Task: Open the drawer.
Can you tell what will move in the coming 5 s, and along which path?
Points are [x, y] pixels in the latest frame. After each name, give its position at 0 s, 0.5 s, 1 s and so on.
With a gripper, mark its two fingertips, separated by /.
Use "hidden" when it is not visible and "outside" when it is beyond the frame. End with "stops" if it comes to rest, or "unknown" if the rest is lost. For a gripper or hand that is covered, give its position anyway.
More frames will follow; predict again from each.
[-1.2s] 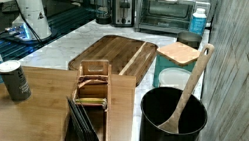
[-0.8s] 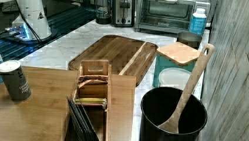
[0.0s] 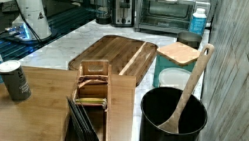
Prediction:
wooden drawer: hidden hidden hidden hidden hidden hidden hidden hidden hidden [72, 83] [75, 75]
black robot gripper: outside outside [102, 39]/[109, 32] [93, 47]/[101, 38] [78, 60]/[87, 47] [77, 69]/[88, 56] [77, 77]/[90, 65] [79, 77]/[91, 66] [83, 70]/[93, 60] [86, 64]/[95, 54] [89, 57]/[98, 48]

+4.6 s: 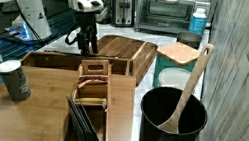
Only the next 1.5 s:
wooden drawer: [72, 83] [75, 74] [78, 68] [78, 68]
black robot gripper: [87, 62]/[96, 53] [90, 55]/[99, 47] [92, 51]/[100, 43] [92, 51]/[100, 43]

